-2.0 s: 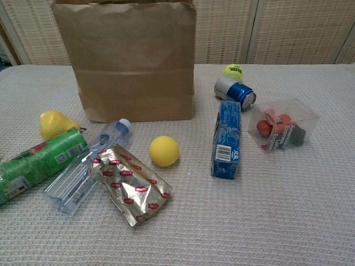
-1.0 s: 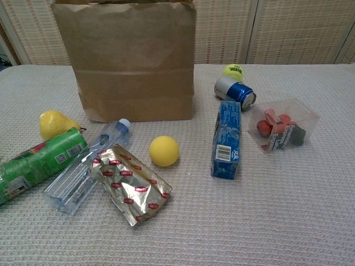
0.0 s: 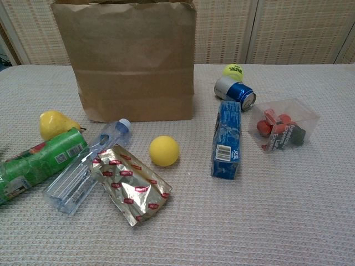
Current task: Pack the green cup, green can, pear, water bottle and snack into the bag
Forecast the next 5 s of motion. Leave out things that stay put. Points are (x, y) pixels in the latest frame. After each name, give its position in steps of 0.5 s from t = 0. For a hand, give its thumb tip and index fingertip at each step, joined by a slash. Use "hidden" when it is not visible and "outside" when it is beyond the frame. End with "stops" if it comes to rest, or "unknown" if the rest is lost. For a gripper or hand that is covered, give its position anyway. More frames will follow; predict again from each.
robot's left hand: outside outside outside outside outside outside outside outside outside (3, 38) outside

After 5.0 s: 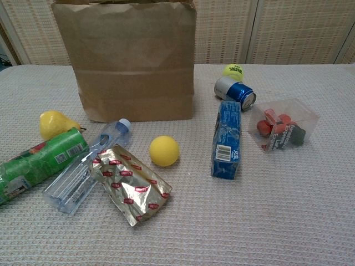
green chip can: (38, 165) (38, 165) (37, 163) (38, 156) (6, 47) hidden hidden (139, 2) hidden hidden hidden
robot hand: outside (7, 188)/(33, 141) (9, 194)/(28, 149) (13, 188)/(27, 146) outside outside outside outside outside outside (20, 132)/(50, 88)

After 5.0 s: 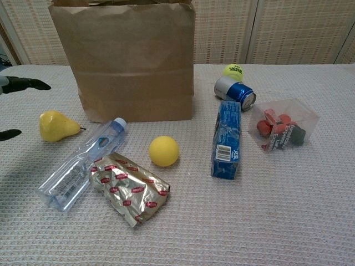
yellow pear: (58, 126) (58, 126) (57, 126) (45, 103) (3, 17) hidden (120, 4) hidden hidden hidden hidden
robot hand: (20, 132)/(50, 88) (58, 134)/(85, 99) (49, 137)/(75, 108) (43, 114)/(58, 94) (3, 23)/(8, 1) outside (123, 15)/(139, 2) (127, 6)/(145, 0) outside (8, 115)/(58, 86) (52, 137)/(103, 134)

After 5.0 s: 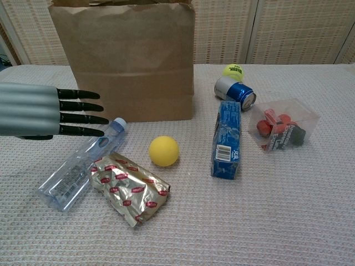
clear water bottle: (81, 166) (81, 166) (98, 152) (88, 149) (74, 152) (37, 147) (31, 112) hidden hidden (140, 3) (148, 3)
robot hand: (52, 137)/(103, 134) (79, 147)/(128, 149) (104, 137)/(133, 138) (95, 139)/(126, 142) (84, 149)/(115, 152) (43, 143)/(68, 146) (28, 110)/(62, 106) outside outside (149, 16)/(158, 2) (155, 16)/(163, 2)

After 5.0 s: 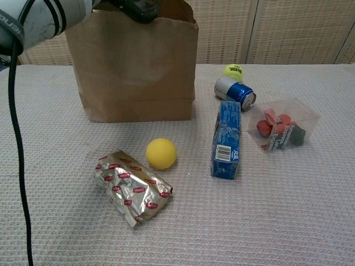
clear water bottle: (148, 3) (138, 2) (156, 3) (139, 2) hidden hidden hidden hidden hidden hidden hidden
gold foil snack packet: (133, 187) (133, 187) (133, 187) (133, 187) (133, 187) (133, 187) (133, 187) (133, 187) (133, 187) (129, 184) (100, 151)
robot hand: (155, 16)/(163, 2) outside (163, 18)/(175, 2) outside outside outside (26, 170)/(74, 115) (62, 197)/(108, 143) (97, 212)/(142, 165) (116, 207)/(154, 169) (110, 186)/(132, 162)

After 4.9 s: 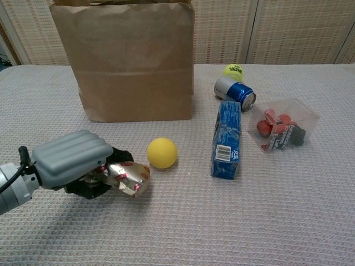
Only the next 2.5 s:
gold foil snack packet: (115, 175) (38, 53) hidden (114, 1) hidden hidden
robot hand: (110, 186)/(132, 162) outside outside outside (158, 6)/(169, 0) outside

